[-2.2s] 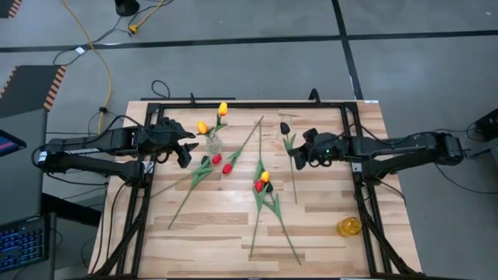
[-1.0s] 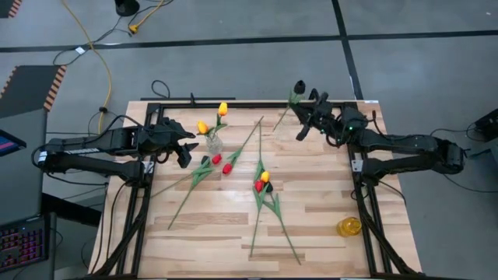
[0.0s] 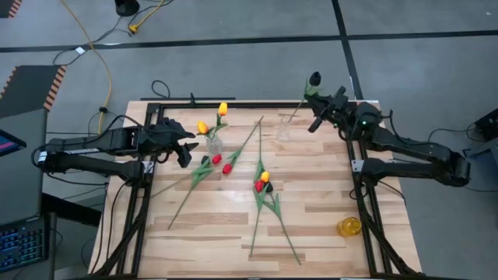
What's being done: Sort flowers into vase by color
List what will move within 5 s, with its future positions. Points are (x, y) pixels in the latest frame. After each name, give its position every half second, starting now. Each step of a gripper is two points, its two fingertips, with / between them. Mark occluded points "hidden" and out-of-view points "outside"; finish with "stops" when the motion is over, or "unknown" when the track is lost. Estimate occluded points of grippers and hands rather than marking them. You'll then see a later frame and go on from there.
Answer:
black tulip: (306, 96) (295, 102) (294, 103) (295, 109) (296, 116) stops
robot's left gripper: (193, 135)/(198, 143) (193, 135)/(198, 143) (193, 135)/(198, 143) (193, 135)/(198, 143) (193, 135)/(198, 143) (193, 135)/(198, 144) (193, 135)/(198, 144) (194, 141)/(198, 149) (190, 156)/(195, 163) (190, 167)/(195, 174) (188, 172)/(192, 177)
robot's right gripper: (304, 94)/(305, 94) (293, 101)/(294, 100) (292, 102)/(293, 100) (292, 102)/(293, 100) (289, 107)/(295, 100) (289, 111)/(296, 102) (296, 119)/(303, 110) (309, 130)/(316, 121) (315, 136)/(321, 128) (310, 145)/(315, 136) (308, 154)/(312, 144)

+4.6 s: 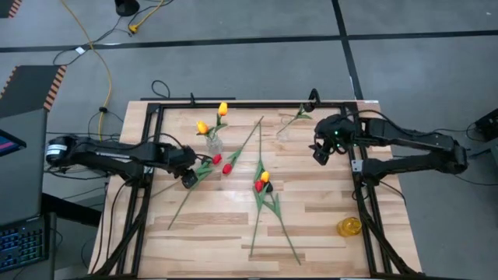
red tulip: (191, 175) (192, 175) (193, 174) (197, 178) (214, 177) (244, 164) (247, 153) stops
robot's left gripper: (190, 168)/(194, 175) (188, 172)/(192, 177) (193, 175)/(194, 175) (197, 177)/(197, 177) (212, 187)/(212, 187) (237, 173)/(237, 173) (244, 160)/(244, 160) stops
robot's right gripper: (309, 147)/(314, 138) (308, 155)/(312, 145) (306, 157)/(310, 147) (305, 156)/(309, 147) (300, 160)/(304, 151) (287, 160)/(287, 150) (265, 162)/(263, 149) (248, 163)/(247, 150) (247, 163)/(245, 150) (245, 160)/(243, 149) (245, 159)/(244, 148)

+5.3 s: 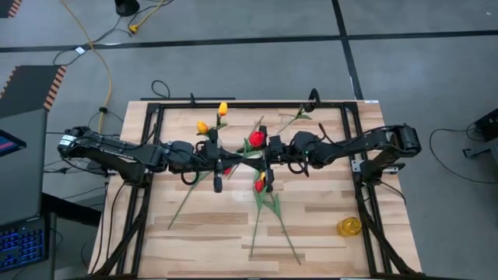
red tulip: (247, 152) (246, 152) (264, 152) (314, 167) (340, 177) (350, 182) (358, 189) (353, 201) (349, 209) (345, 211) (336, 203)
yellow glass vase: (349, 227) (349, 227) (349, 227) (349, 227) (349, 227) (349, 227) (349, 227) (349, 227) (345, 225) (335, 218) (323, 208)
robot's right gripper: (238, 158)/(238, 150) (238, 156)/(238, 154) (258, 160)/(258, 158) (310, 169)/(310, 167) (339, 191)/(338, 189) (354, 199)/(353, 197) (354, 199)/(353, 198) (347, 206)/(346, 205) (344, 218)/(344, 217) (339, 217)/(339, 215) (326, 199)/(327, 198)

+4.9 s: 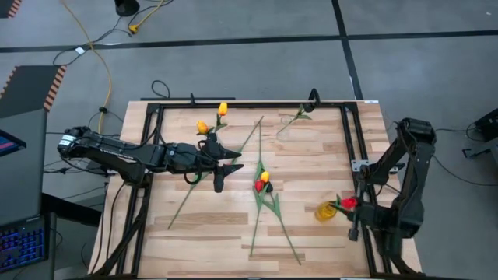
red tulip: (338, 207) (328, 187) (321, 174) (320, 172) (318, 174) (318, 174) (319, 171) (320, 168) (322, 164) (322, 163) (321, 168)
yellow glass vase: (326, 211) (310, 197) (302, 182) stops
robot's left gripper: (242, 156)/(244, 165) (242, 156)/(244, 165) (242, 156)/(244, 165) (242, 156)/(244, 165) (241, 156)/(243, 166) (236, 161)/(238, 170) (209, 167)/(213, 174) (193, 171)/(199, 177) (191, 181)/(197, 186) stops
robot's right gripper: (329, 204)/(329, 202) (317, 182)/(318, 181) (312, 171)/(314, 168) (307, 171)/(313, 165) (306, 185)/(311, 175) (310, 196)/(314, 185) (310, 199)/(314, 188) (314, 194)/(317, 183) (316, 180)/(319, 169) (317, 179)/(319, 168) (316, 191)/(320, 180)

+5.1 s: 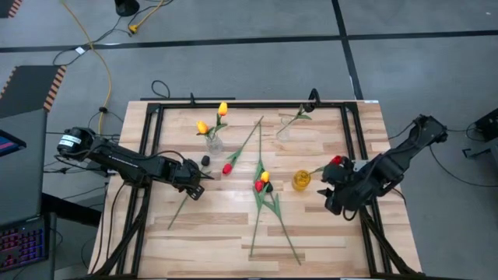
black tulip: (191, 187) (191, 187) (191, 188) (195, 190) (213, 190) (233, 176) (244, 144) (261, 128) (294, 125) (293, 97) (295, 93)
robot's left gripper: (192, 183)/(198, 188) (193, 183)/(198, 188) (193, 184)/(197, 187) (195, 187)/(195, 187) (218, 193)/(218, 193) (234, 179)/(234, 179) (244, 148)/(244, 148) (262, 133)/(262, 133) (294, 128)/(294, 128) (293, 102)/(293, 102) (294, 98)/(294, 98)
robot's right gripper: (318, 192)/(322, 181) (332, 203)/(336, 193) (345, 196)/(347, 187) (343, 165)/(344, 155) (345, 140)/(347, 130) (345, 136)/(348, 126) (345, 135)/(348, 123) (338, 143)/(341, 130) (328, 137)/(334, 125) (328, 132)/(334, 121) (328, 127)/(335, 116)

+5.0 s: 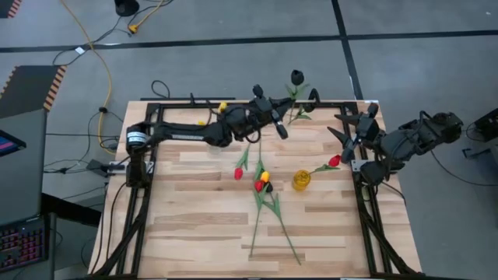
black tulip: (295, 93) (292, 91) (291, 89) (290, 87) (292, 92) (293, 96) (297, 106) stops
robot's left gripper: (294, 98)/(294, 98) (292, 97)/(292, 97) (291, 93)/(291, 93) (290, 92)/(290, 92) (292, 95)/(292, 95) (291, 97)/(294, 100) (291, 100)/(296, 106) (294, 107)/(298, 114) (286, 131)/(289, 139) (272, 166)/(275, 174) (257, 192)/(262, 197)
robot's right gripper: (328, 127)/(335, 116) (326, 129)/(333, 118) (321, 133)/(327, 121) stops

